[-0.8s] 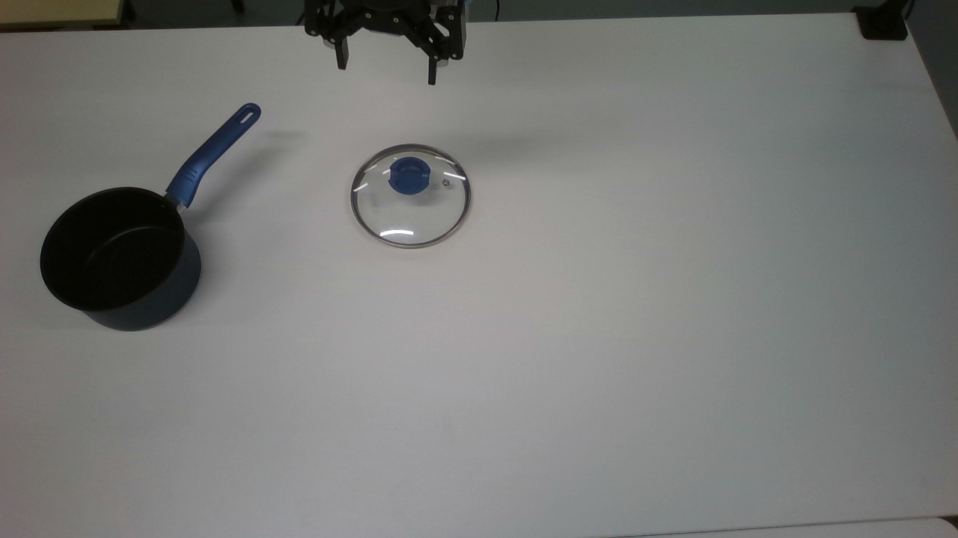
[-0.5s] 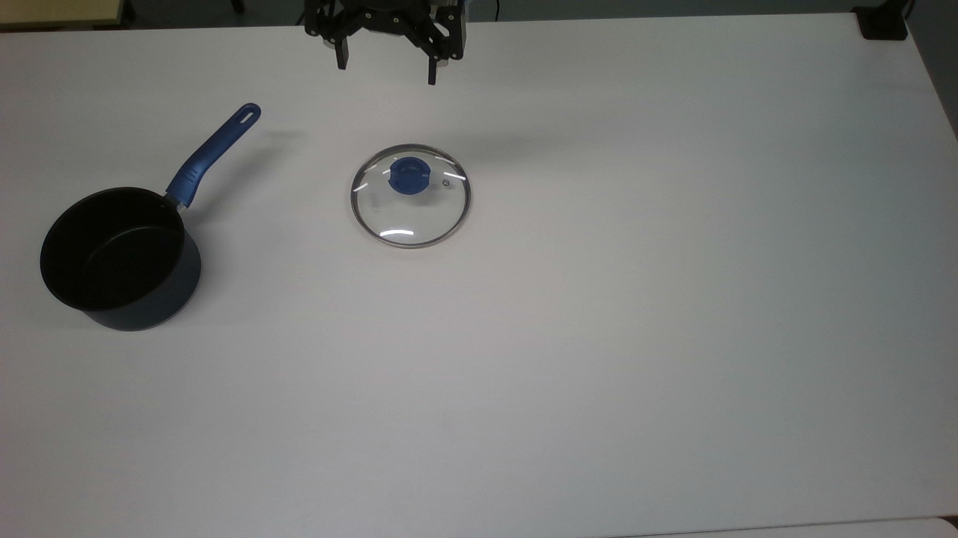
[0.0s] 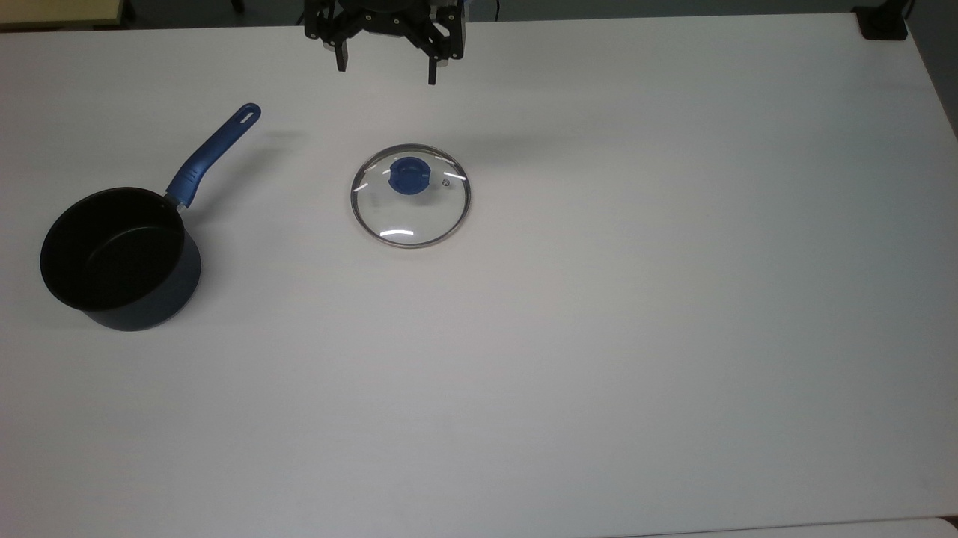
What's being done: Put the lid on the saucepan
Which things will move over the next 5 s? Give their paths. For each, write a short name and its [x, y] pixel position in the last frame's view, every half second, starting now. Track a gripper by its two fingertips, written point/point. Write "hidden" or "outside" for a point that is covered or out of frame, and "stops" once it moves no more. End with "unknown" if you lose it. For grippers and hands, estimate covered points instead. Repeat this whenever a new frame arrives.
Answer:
glass lid with blue knob: [410, 194] [410, 194] [410, 194] [410, 194] [410, 194] [410, 194] [404, 190] [356, 204] [226, 242] [133, 254] [107, 247]
gripper: [346, 67]/[428, 78] [361, 95]/[435, 103] [398, 134]/[466, 133] [373, 167]/[435, 163] [380, 184]/[438, 181] [389, 184]/[435, 181] [391, 182]/[431, 182] [360, 175]/[407, 177] [200, 222]/[247, 229] [109, 235]/[154, 244] [78, 222]/[123, 232]

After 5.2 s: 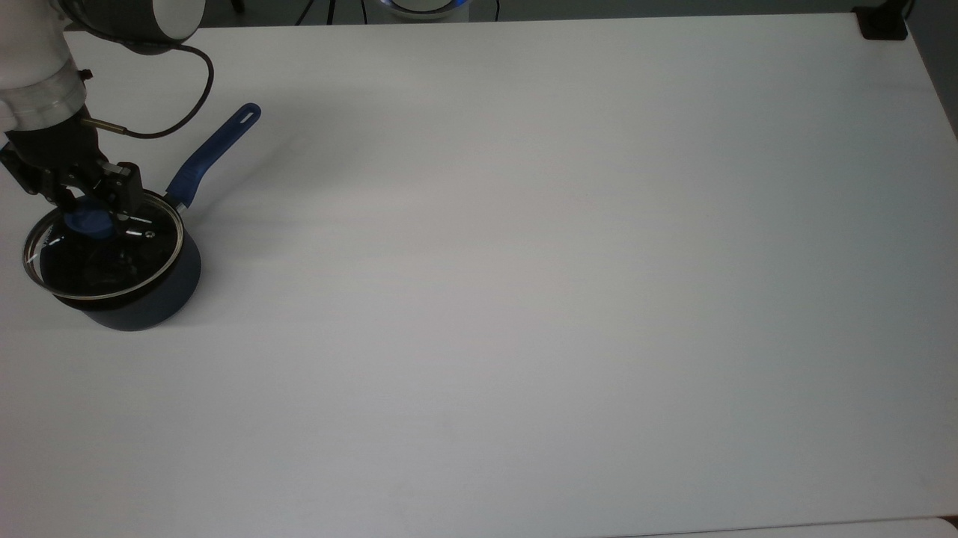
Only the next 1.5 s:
gripper: [81, 221]/[126, 231] [88, 220]/[133, 229] [76, 215]/[135, 227] [117, 206]/[193, 219]

